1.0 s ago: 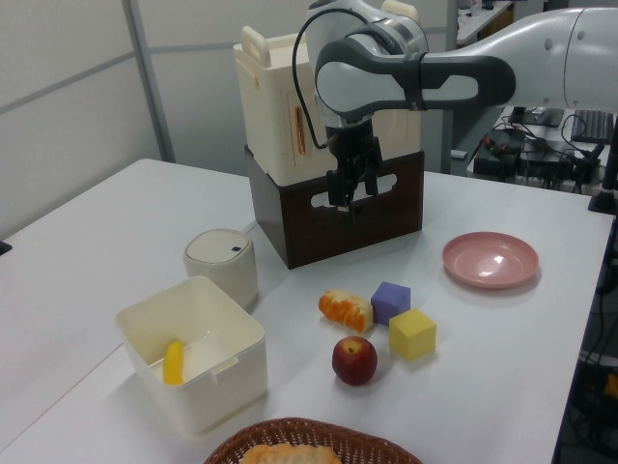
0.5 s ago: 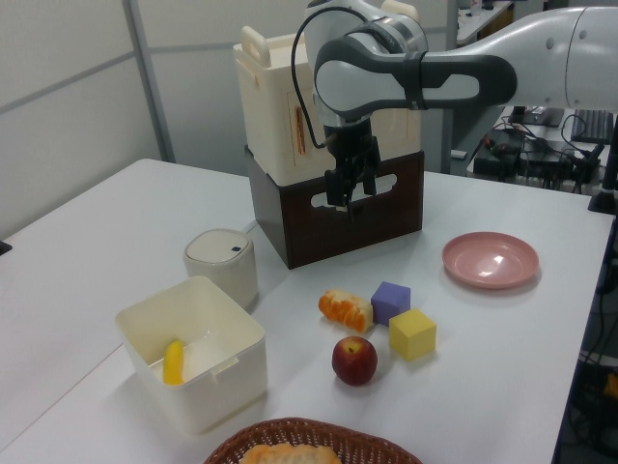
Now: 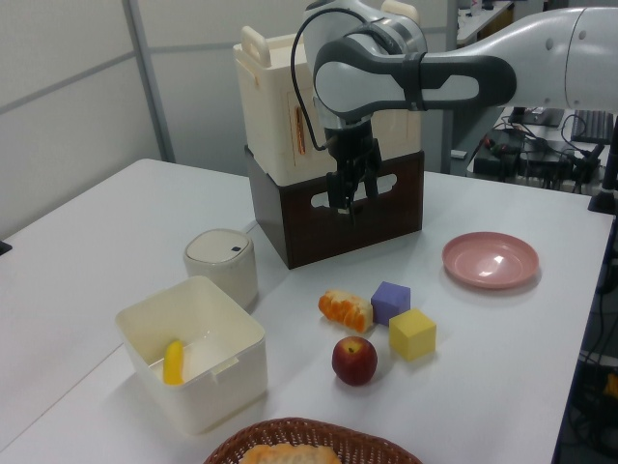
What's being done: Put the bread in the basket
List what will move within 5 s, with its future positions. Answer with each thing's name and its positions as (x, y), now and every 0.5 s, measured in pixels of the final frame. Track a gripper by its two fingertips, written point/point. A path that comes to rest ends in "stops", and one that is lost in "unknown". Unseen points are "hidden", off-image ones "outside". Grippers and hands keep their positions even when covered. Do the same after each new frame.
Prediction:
bread roll: (346, 310) (346, 310) (346, 310) (346, 310) (346, 311) (342, 307) (331, 298) (316, 315) (291, 365) (289, 400) hidden
gripper: (373, 196)/(351, 222) (380, 217)/(358, 242) (370, 241)/(346, 265) (363, 269)/(336, 291) (360, 291)/(336, 312) (348, 303)/(344, 307) (338, 283)/(335, 286) (322, 305)/(319, 308) (295, 355)/(292, 359) (291, 384)/(280, 403) (297, 331)/(267, 373)

